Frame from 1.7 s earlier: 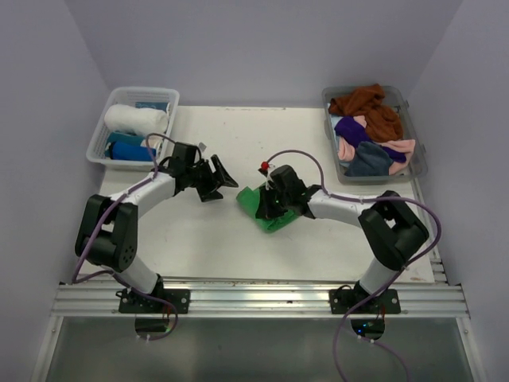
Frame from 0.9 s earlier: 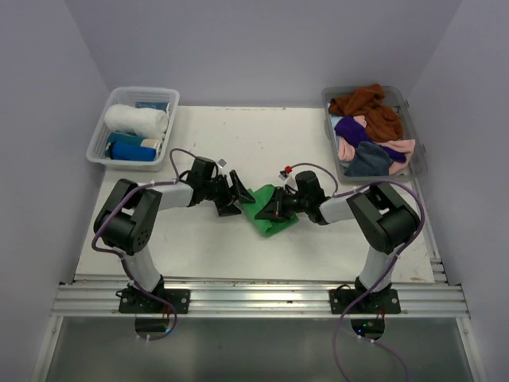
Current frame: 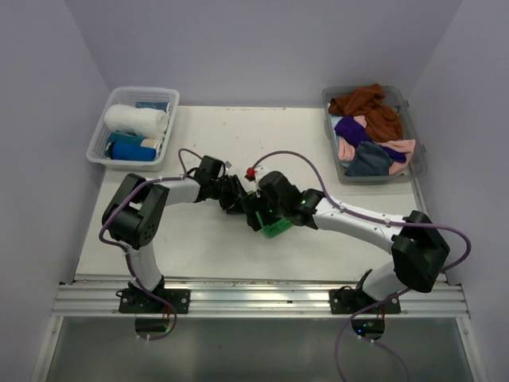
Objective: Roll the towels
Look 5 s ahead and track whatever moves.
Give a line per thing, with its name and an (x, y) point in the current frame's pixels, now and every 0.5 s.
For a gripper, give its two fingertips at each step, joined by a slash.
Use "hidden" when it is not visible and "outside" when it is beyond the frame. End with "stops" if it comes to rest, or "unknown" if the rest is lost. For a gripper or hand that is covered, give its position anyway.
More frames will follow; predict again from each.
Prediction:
robot's left gripper: (248, 211)/(255, 205) (248, 211)/(254, 205) (248, 210)/(254, 205) (248, 211)/(254, 205) (246, 211)/(254, 204) (238, 209)/(255, 196) (239, 210)/(254, 198) (244, 208)/(256, 199) stops
robot's right gripper: (249, 222)/(265, 212) (246, 233)/(256, 218) (251, 225)/(260, 214) (254, 222)/(264, 210) (261, 218)/(264, 215) (258, 218)/(262, 215) (258, 215)/(262, 215) (256, 214)/(258, 215) (262, 212)/(272, 215) (245, 215)/(262, 205) (257, 219)/(263, 214)

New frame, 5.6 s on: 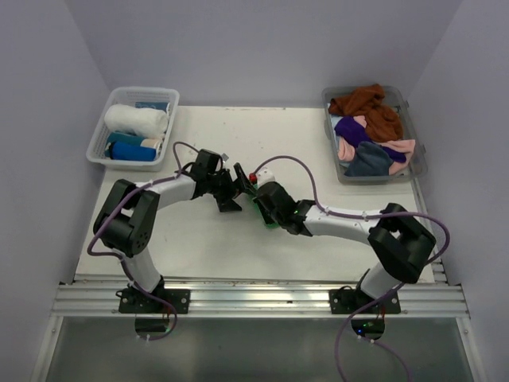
green towel: (264, 205) (259, 203) (255, 206) (254, 206) (254, 206) hidden (254, 205) (252, 205) (252, 205) (252, 203) (242, 173)
robot's left gripper: (242, 208)/(258, 194) (244, 209)/(259, 197) (248, 207)/(256, 200) (248, 207)/(255, 201) (248, 207)/(255, 201) (244, 210)/(258, 198) (244, 209)/(258, 197) (243, 207)/(257, 196) (244, 204)/(259, 194) (251, 200)/(257, 196) (242, 179)/(248, 174)
robot's right gripper: (263, 210)/(266, 209) (259, 209)/(261, 209) (256, 212)/(267, 213) (242, 208)/(263, 196) (248, 221)/(262, 208) (259, 214)/(266, 209) (257, 213)/(264, 209) (256, 212)/(263, 210) (256, 213)/(262, 212) (249, 216)/(271, 211) (284, 182)/(310, 180)

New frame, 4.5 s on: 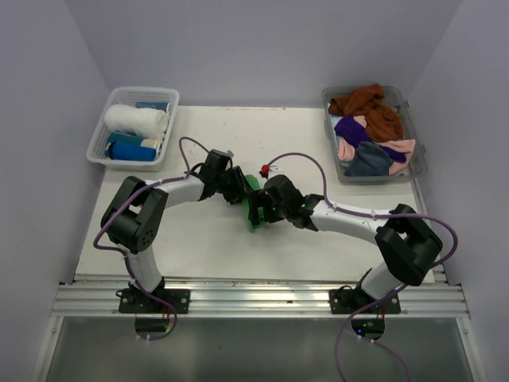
green towel: (252, 203) (242, 172) (154, 97) (135, 94) (136, 118) (136, 128) (133, 133) stops
robot's left gripper: (250, 200)/(257, 196) (240, 174)/(245, 169) (150, 95)/(154, 88) (131, 93)/(133, 86) (134, 118)/(136, 112) (133, 131)/(135, 124) (128, 135)/(129, 127) (126, 143)/(128, 126) (121, 145)/(125, 124) (108, 132)/(114, 110) (126, 127)/(133, 107)
robot's right gripper: (250, 216)/(273, 210) (286, 182)/(312, 181) (288, 193)/(314, 192) (282, 200)/(307, 198) (279, 200)/(303, 198) (277, 201)/(301, 198) (277, 201)/(301, 198) (277, 199)/(302, 196) stops

